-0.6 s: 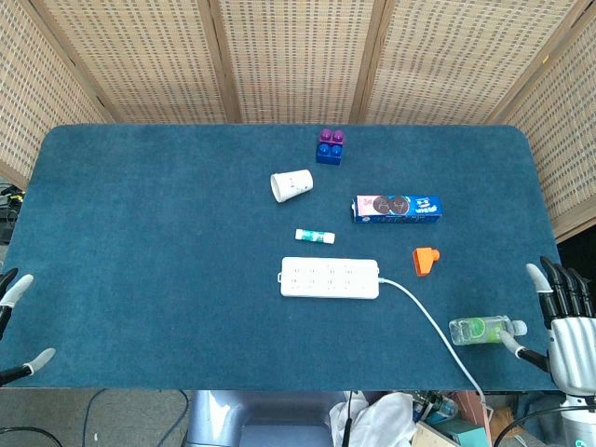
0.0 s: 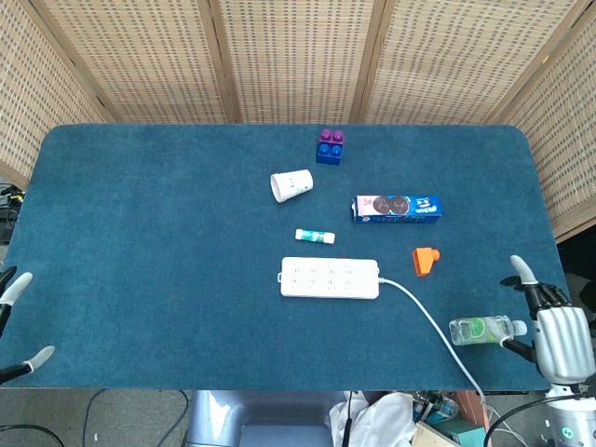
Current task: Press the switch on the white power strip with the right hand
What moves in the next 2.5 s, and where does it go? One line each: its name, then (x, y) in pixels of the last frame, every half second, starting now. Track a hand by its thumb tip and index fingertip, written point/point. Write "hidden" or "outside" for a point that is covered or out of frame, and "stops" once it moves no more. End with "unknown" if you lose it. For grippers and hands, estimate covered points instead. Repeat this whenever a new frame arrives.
left robot hand: (52, 348)/(30, 275) (57, 340)/(36, 266) (59, 337)/(40, 265) stops
right robot hand: (502, 340)/(513, 257) (432, 299)/(407, 267) (395, 298)/(372, 275) (382, 298)/(362, 277) stops

